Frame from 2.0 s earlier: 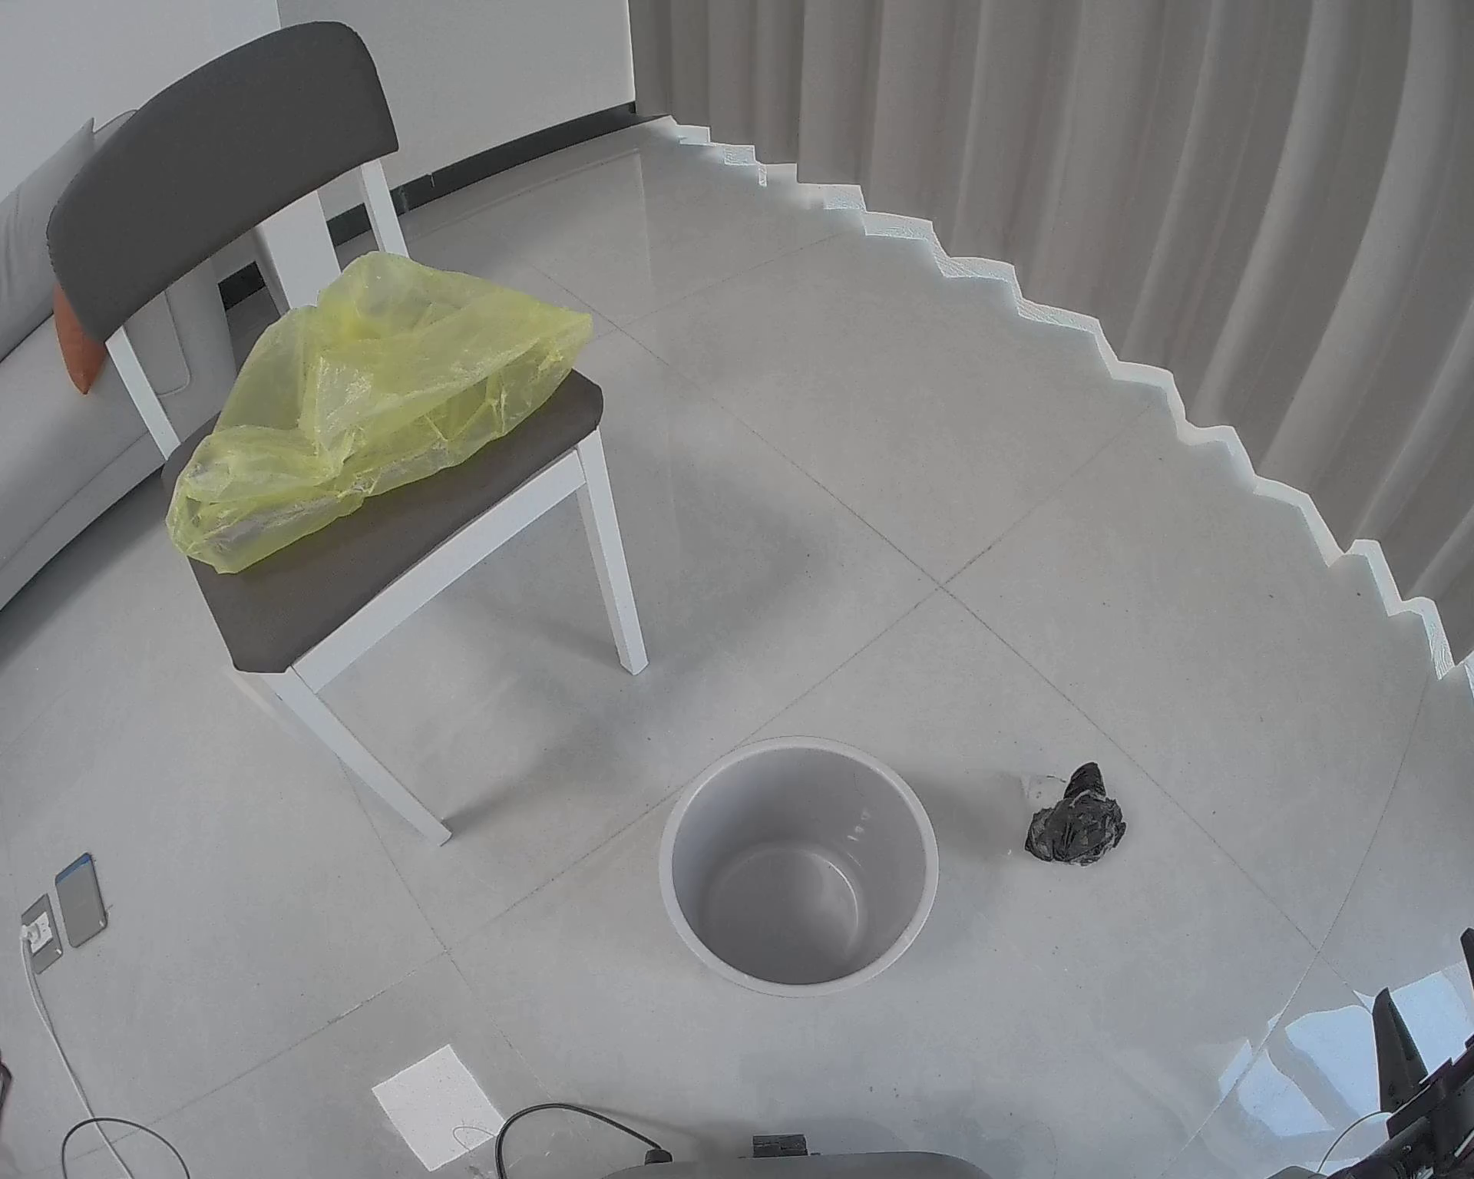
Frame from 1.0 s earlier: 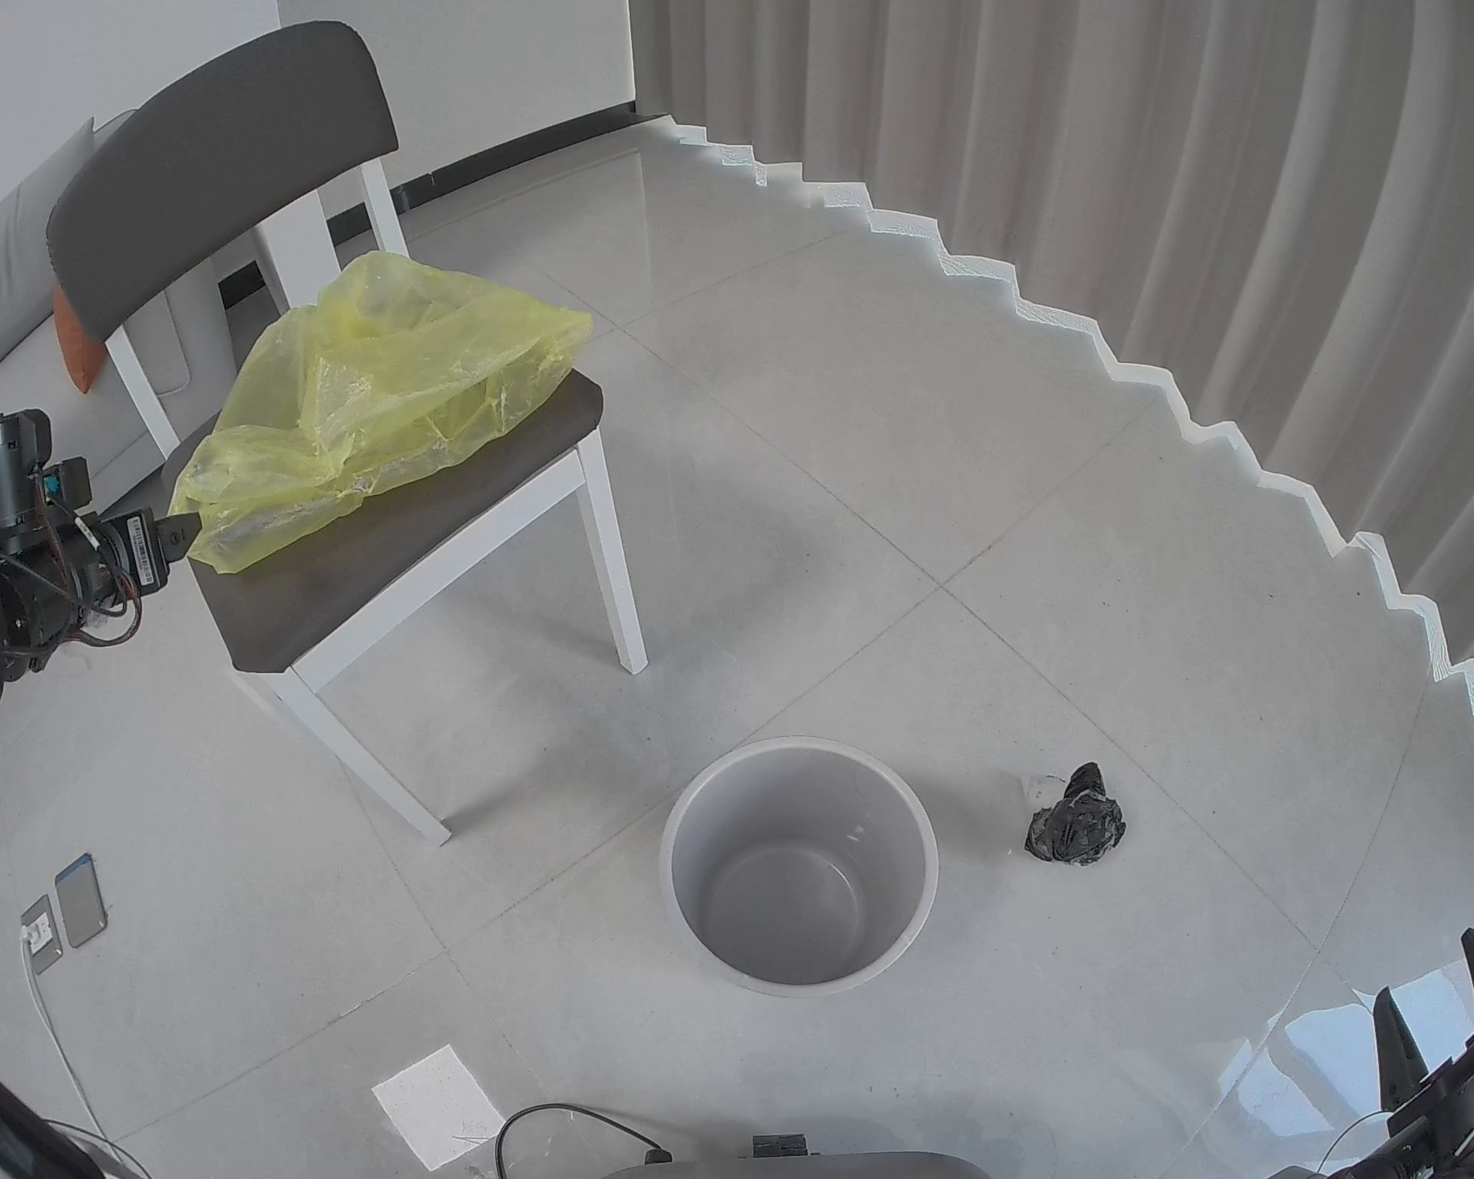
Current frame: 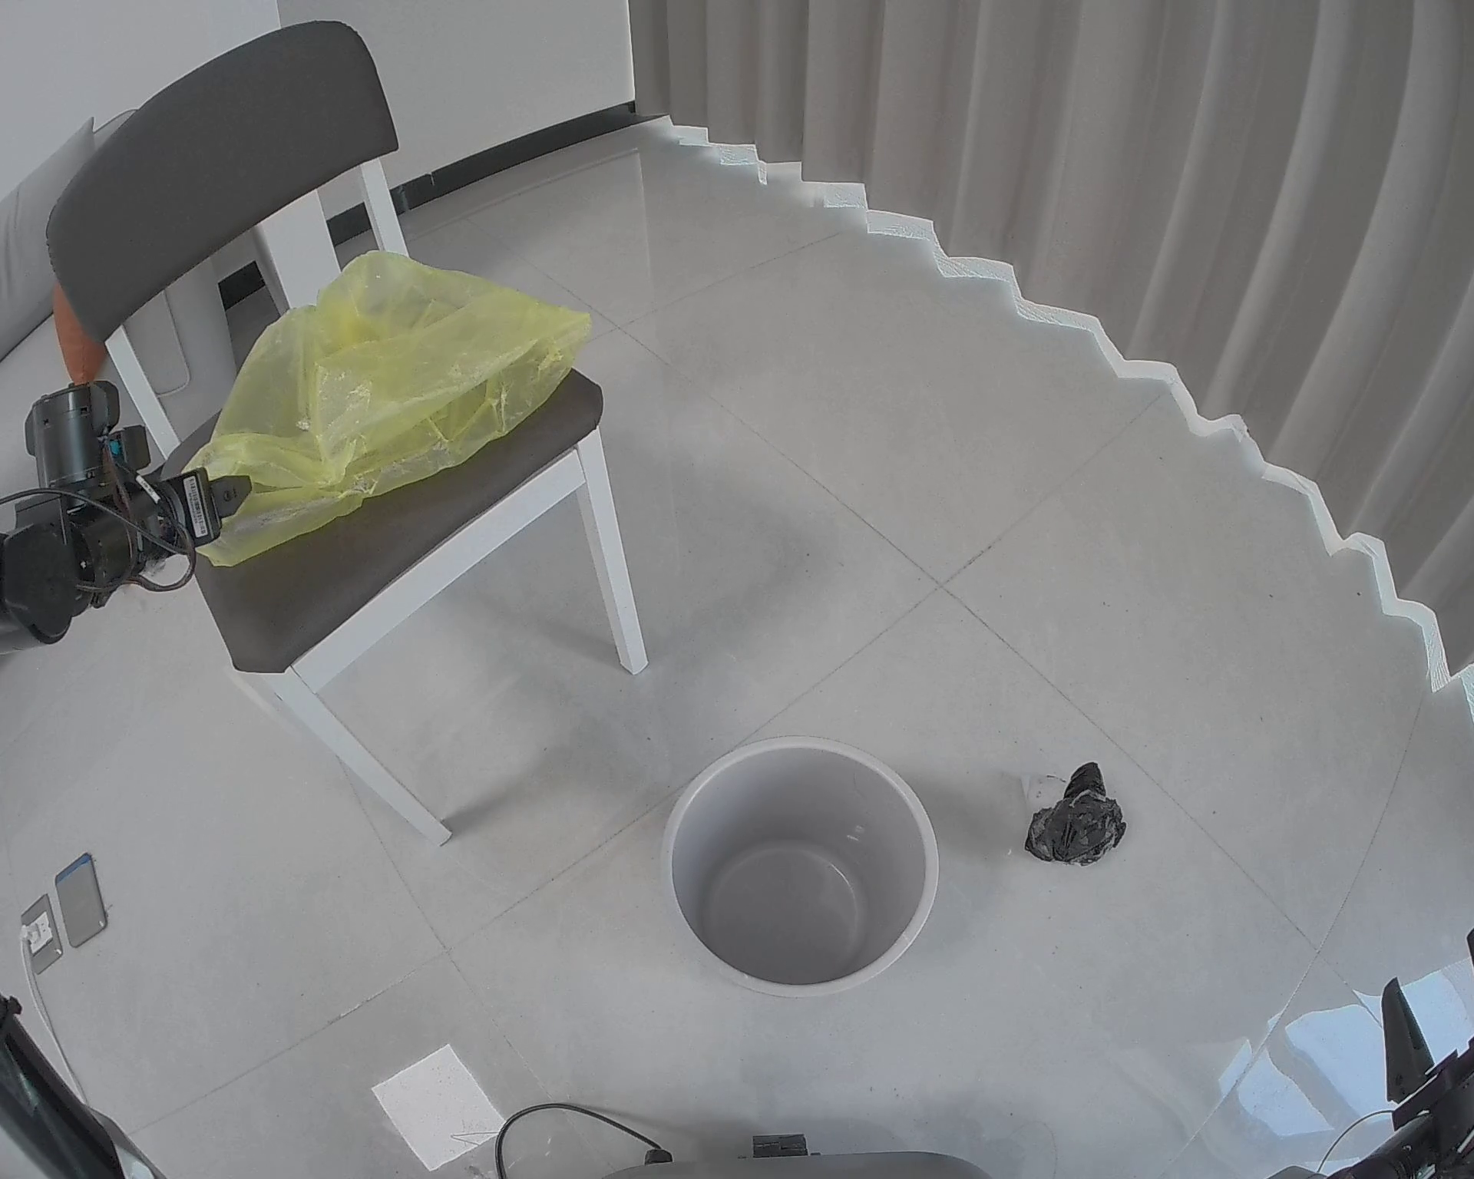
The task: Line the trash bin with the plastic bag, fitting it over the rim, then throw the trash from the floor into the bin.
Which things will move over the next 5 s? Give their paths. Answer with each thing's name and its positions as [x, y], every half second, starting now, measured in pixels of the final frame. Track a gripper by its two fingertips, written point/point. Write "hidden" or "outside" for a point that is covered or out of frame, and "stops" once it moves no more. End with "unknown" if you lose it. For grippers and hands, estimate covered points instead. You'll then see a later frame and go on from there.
yellow plastic bag: [378, 401] [378, 405] [371, 379] [429, 334] [559, 383] [647, 422] [708, 455] [742, 503] [757, 562] [749, 576] [739, 578]
robot's left gripper: [161, 521]/[247, 494] [211, 520]/[218, 518] [191, 417]/[195, 415] [290, 251]/[296, 250] [318, 170]/[323, 177] [313, 73]/[316, 83] [468, 115]/[471, 128] [577, 190]/[580, 204] [609, 227]/[612, 241] [583, 227]/[585, 242] [560, 210]/[563, 224]
robot's right gripper: [1398, 979]/[1472, 933] [1398, 979]/[1472, 933] [1393, 984]/outside outside outside [1341, 424]/[1400, 443] [1198, 484]/[1256, 498] [1162, 645]/[1222, 626] [1067, 699]/[1143, 671] [1018, 867]/[1096, 802] [979, 831]/[1061, 770]

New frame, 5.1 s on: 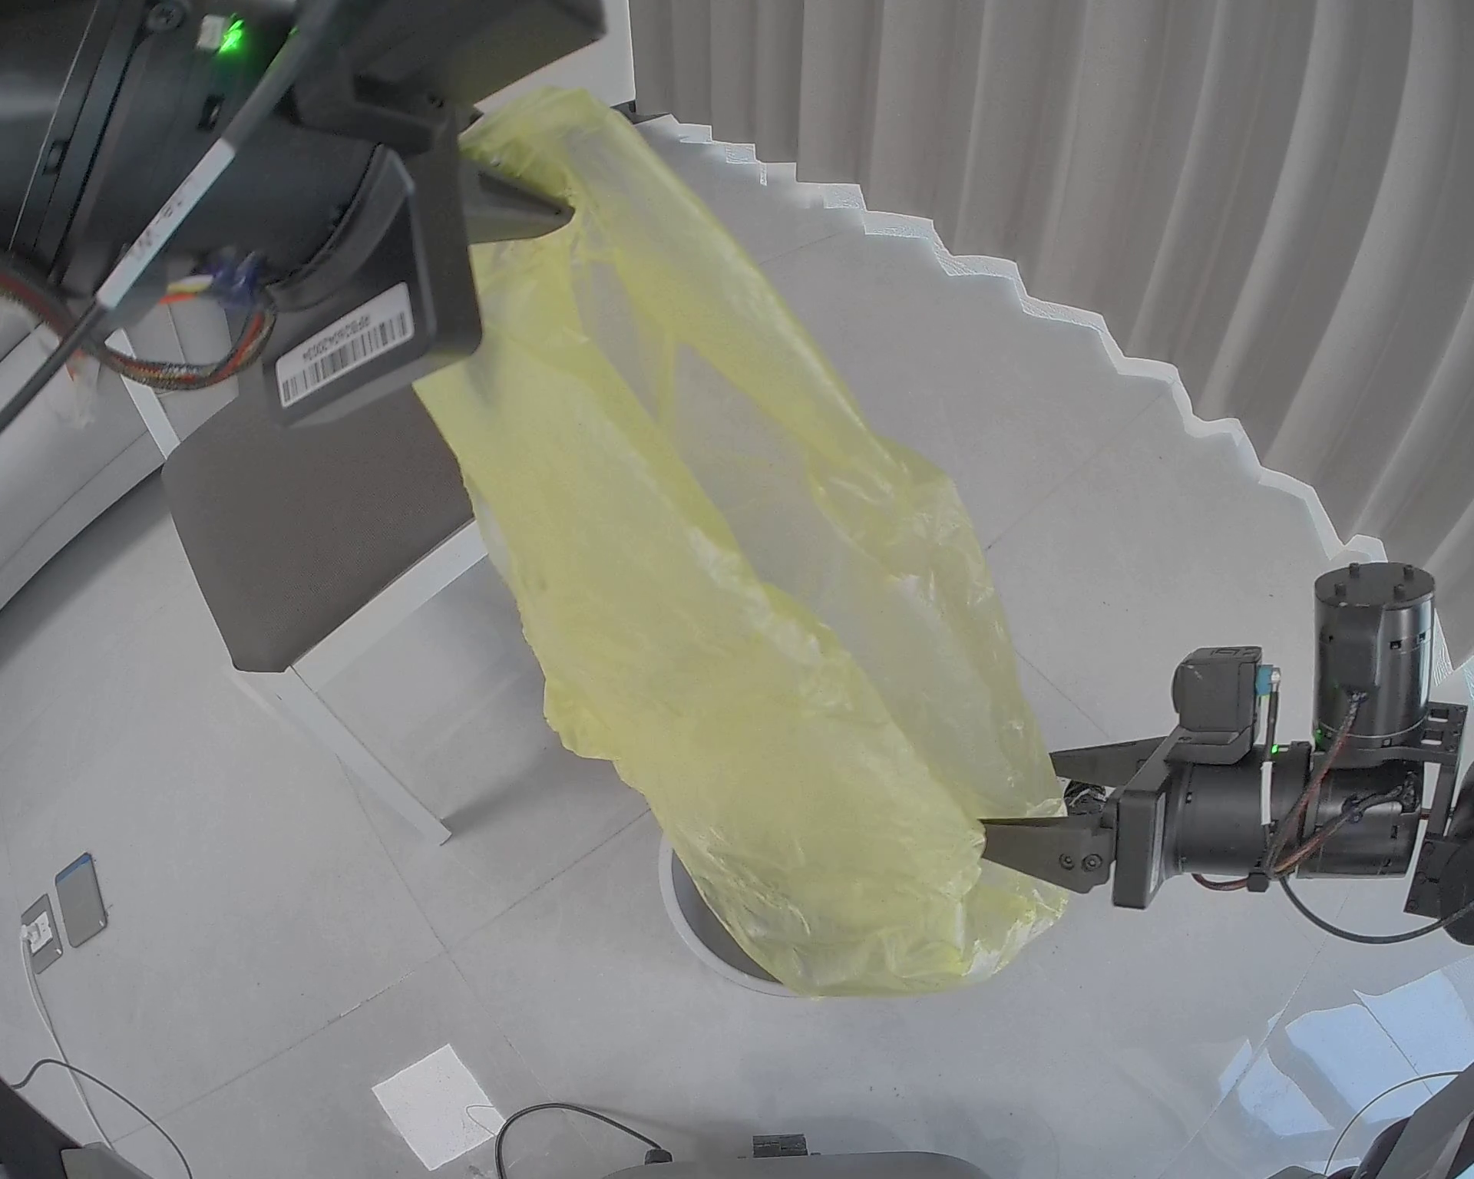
yellow plastic bag: [737, 578] [730, 564] [748, 580] [777, 580] [811, 731] [821, 828] [813, 880] [807, 934] [807, 953] stops
robot's left gripper: [558, 208]/[561, 222] [523, 213]/[527, 225] [503, 295]/[511, 298] [545, 321]/[553, 323] [624, 619]/[632, 621] [651, 745]/[658, 747] [623, 865]/[630, 867] [637, 940]/[643, 942] [630, 944]/[636, 946] [622, 958]/[628, 960] [626, 970]/[632, 972]
robot's right gripper: [958, 825]/[1042, 766] [987, 826]/[992, 823] [1044, 758]/[1049, 757] [1067, 726]/[1072, 725] [1031, 730]/[1037, 729] [1008, 773]/[1013, 772] [990, 806]/[995, 806] [974, 875]/[979, 874] [983, 876]/[988, 874] [1015, 877]/[1020, 876] [995, 887]/[1000, 886]

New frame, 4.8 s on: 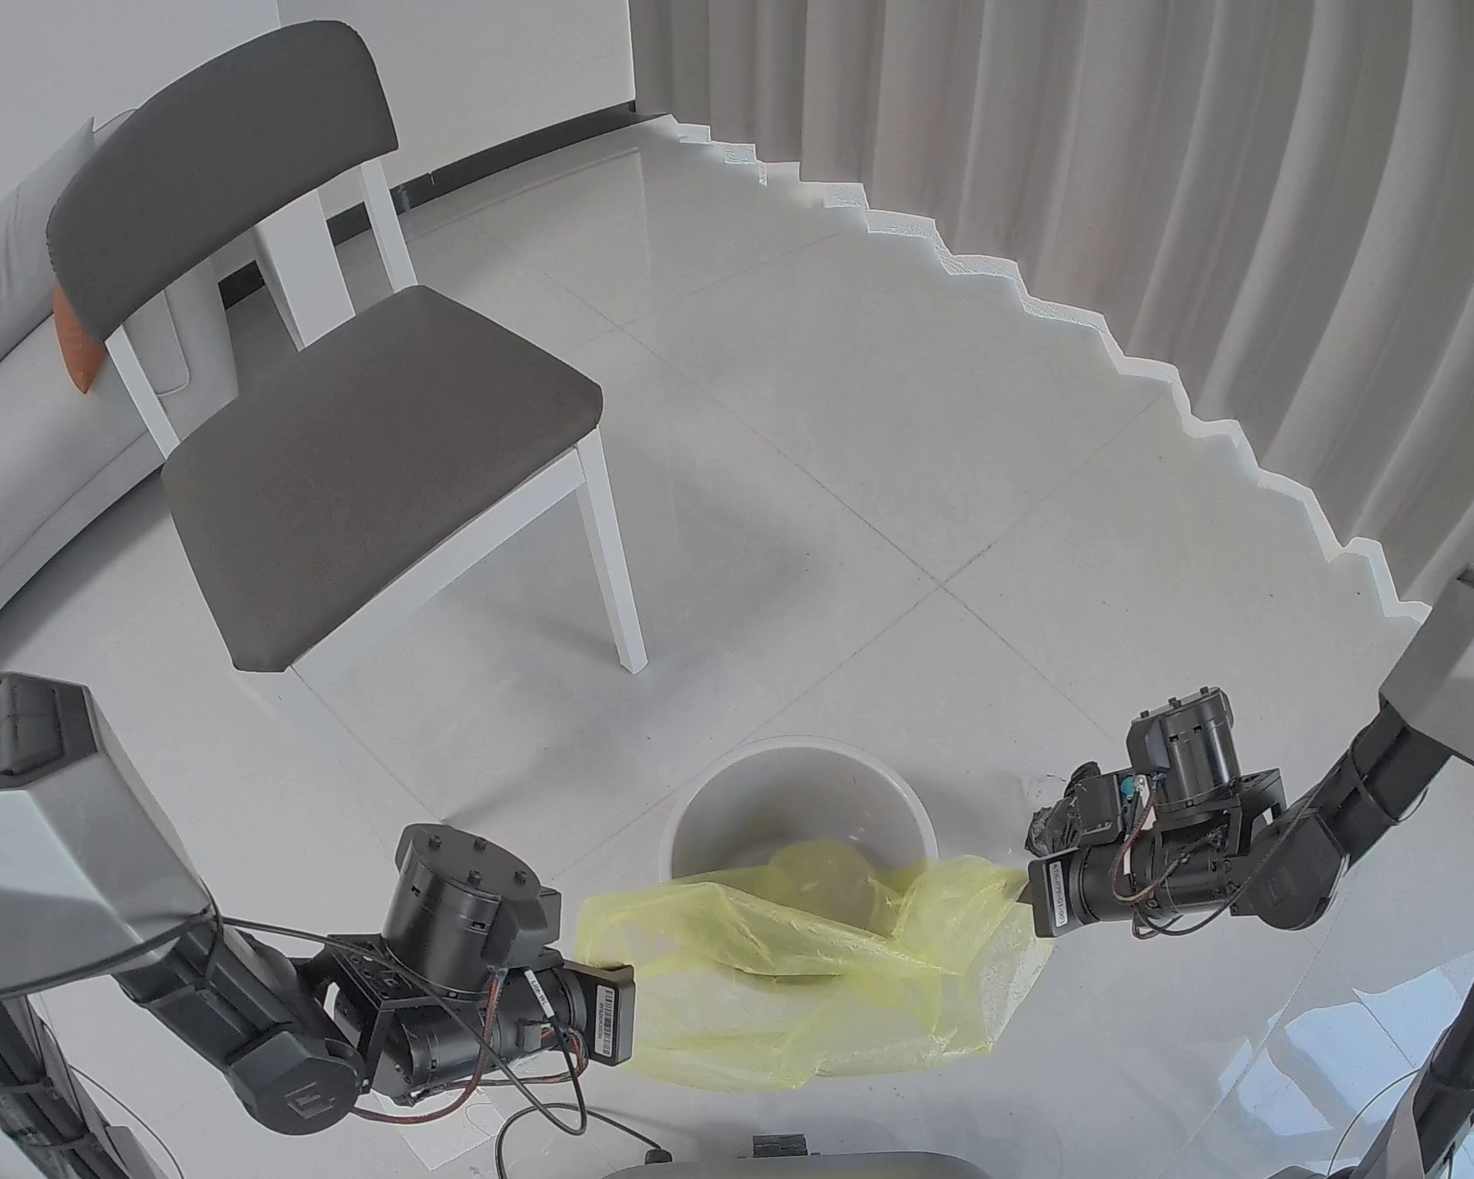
yellow plastic bag: [806, 967] [797, 933] [788, 900] [788, 903] [788, 905] [790, 900] [791, 917] [788, 928] stops
robot's left gripper: [624, 975]/[630, 977] [616, 922]/[622, 923] [583, 905]/[589, 906] [560, 963]/[566, 964] [583, 968]/[589, 970] [577, 909]/[583, 909] [571, 942]/[576, 943] [580, 941]/[585, 942] [591, 923]/[596, 924] [545, 908]/[644, 930] [515, 932]/[619, 961]
robot's right gripper: [1006, 888]/[1011, 887] [979, 848]/[984, 847] [985, 835]/[990, 835] [1022, 892]/[1027, 891] [991, 889]/[996, 888] [1006, 835]/[1010, 835] [1014, 887]/[1019, 886] [1008, 884]/[1013, 883] [1019, 902]/[1095, 874] [952, 891]/[1033, 842] [822, 922]/[905, 838]

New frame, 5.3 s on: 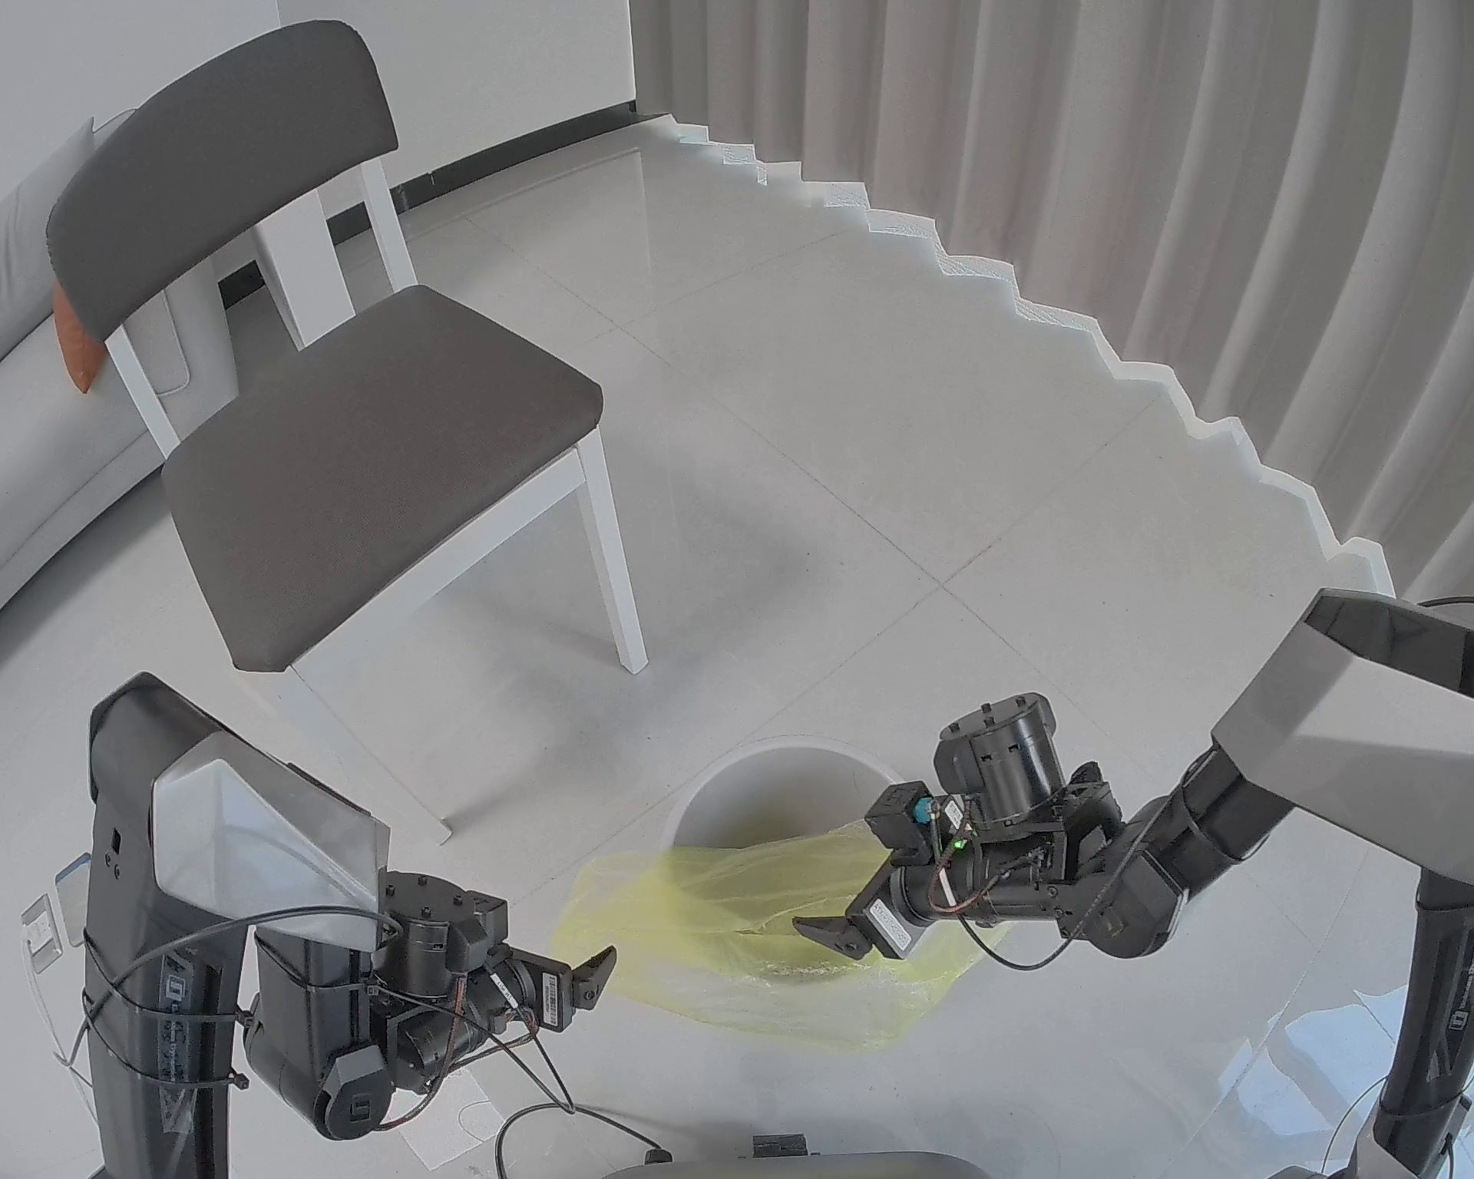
yellow plastic bag: [783, 933] [781, 933] [787, 918] [791, 881] [789, 863] stops
robot's left gripper: [506, 928]/[611, 960] [508, 916]/[615, 949] [510, 914]/[617, 946] [490, 903]/[599, 931] [470, 893]/[580, 917] [470, 899]/[579, 923] [468, 901]/[577, 924] [465, 892]/[575, 916] [476, 843]/[586, 864] [506, 837]/[613, 857] [523, 848]/[629, 871]
robot's right gripper: [801, 919]/[876, 831] [795, 930]/[857, 844] [811, 842]/[815, 837] [792, 741]/[796, 736] [770, 700]/[773, 695] [788, 709]/[792, 705] [798, 731]/[817, 704] [770, 695]/[834, 608] [892, 687]/[977, 620] [1020, 766]/[1106, 720] [991, 853]/[1073, 806]

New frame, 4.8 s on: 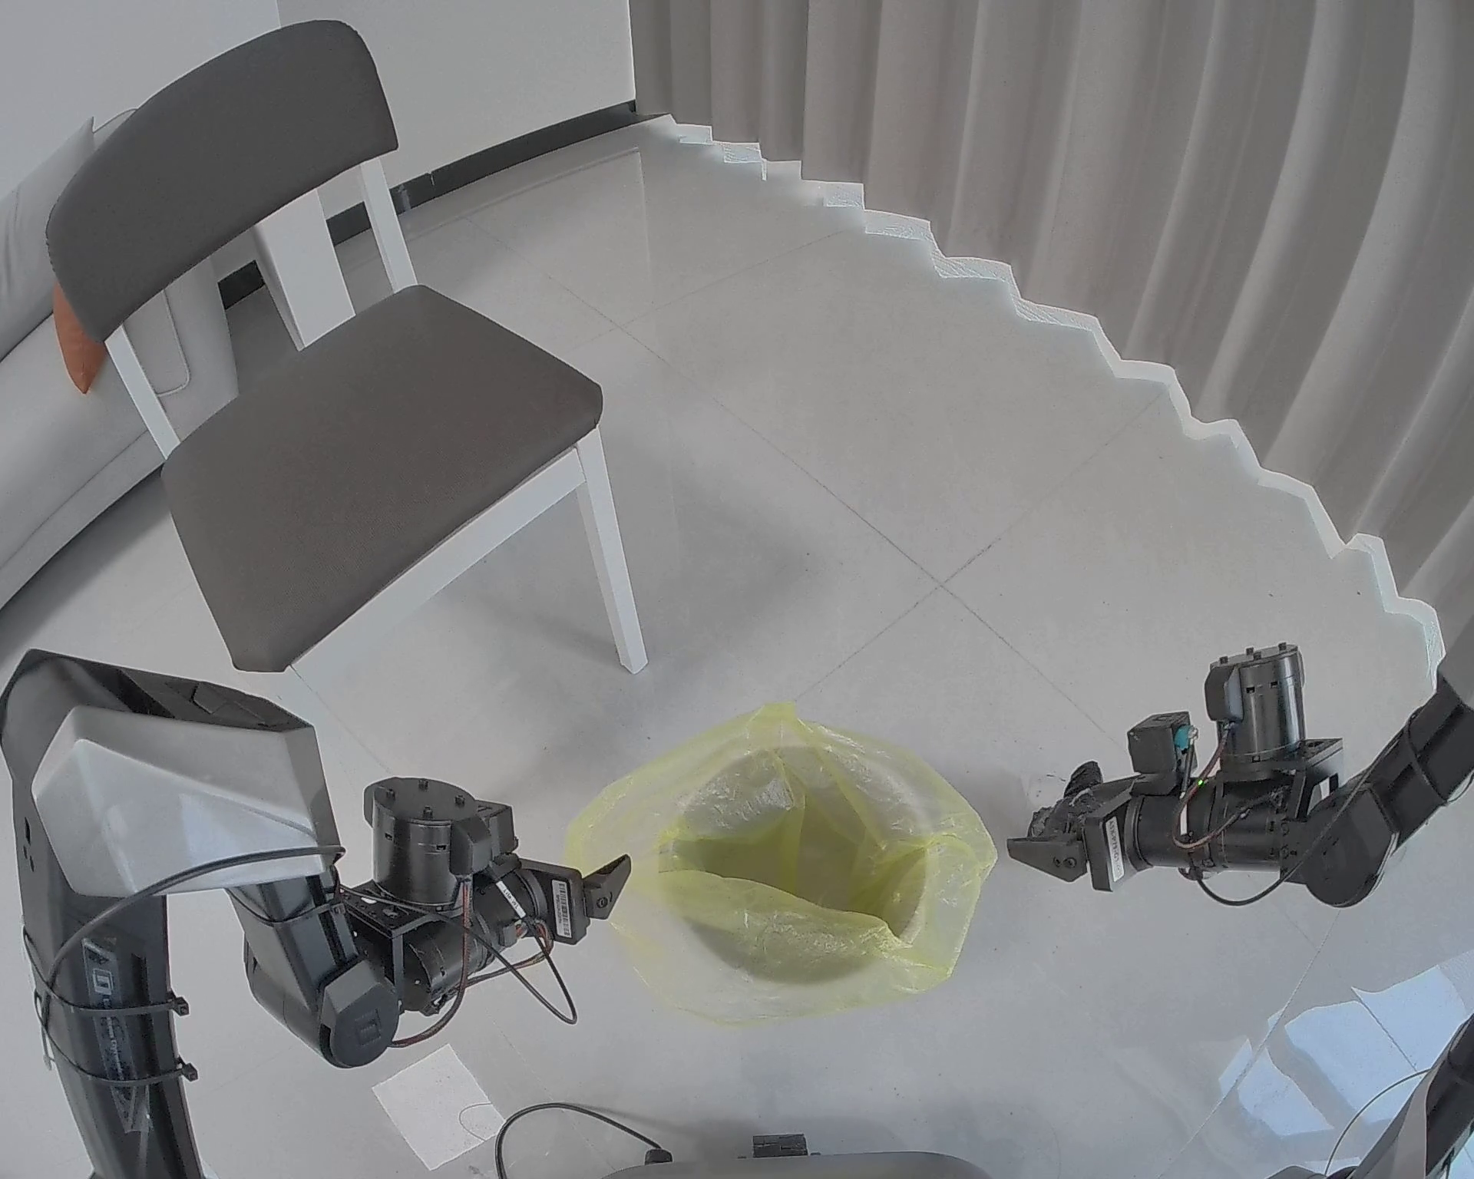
robot's left gripper: [519, 846]/[625, 868] [523, 845]/[629, 867] [517, 853]/[622, 874] [540, 887]/[637, 914] [562, 880]/[655, 909] [548, 875]/[641, 904] [530, 874]/[626, 903] [520, 868]/[619, 896] [502, 852]/[606, 883] [478, 853]/[586, 883] [506, 830]/[611, 857]
robot's right gripper: [1013, 840]/[1095, 792] [965, 843]/[1044, 804] [957, 849]/[1031, 818] [943, 863]/[1016, 834] [933, 841]/[1005, 817] [949, 829]/[1020, 811] [1003, 815]/[1074, 794] [900, 837]/[980, 788] [804, 916]/[884, 845] [784, 977]/[852, 893] [783, 971]/[852, 885]

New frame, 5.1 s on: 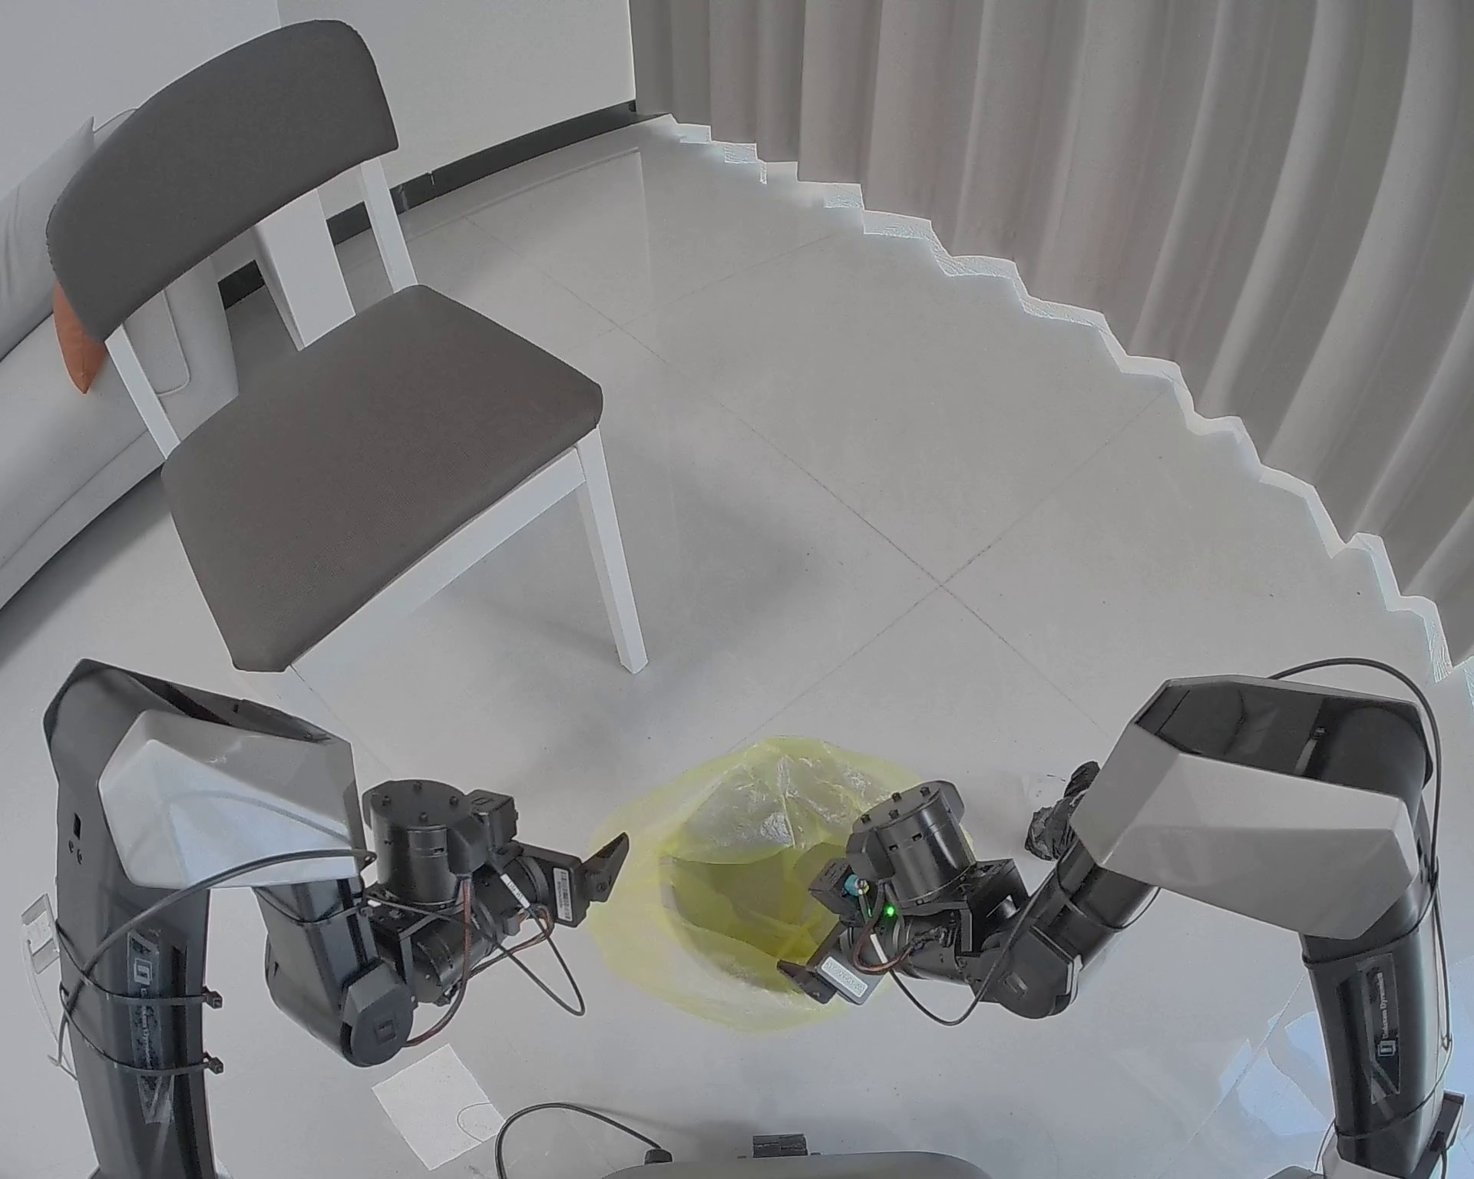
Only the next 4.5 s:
robot's left gripper: [519, 820]/[624, 846] [615, 763]/[719, 792] [670, 728]/[772, 767] [683, 728]/[780, 769] [660, 718]/[754, 754] [651, 703]/[741, 735] [651, 721]/[736, 751] [613, 731]/[698, 749] [570, 700]/[659, 714] [505, 792]/[594, 822]
robot's right gripper: [786, 962]/[855, 875] [850, 870]/[935, 788] [976, 796]/[1071, 737] [1004, 784]/[1099, 729] [1010, 780]/[1104, 726] [1018, 786]/[1111, 733] [1022, 798]/[1114, 746] [1022, 804]/[1112, 754] [1004, 802]/[1091, 756] [958, 783]/[1041, 755]

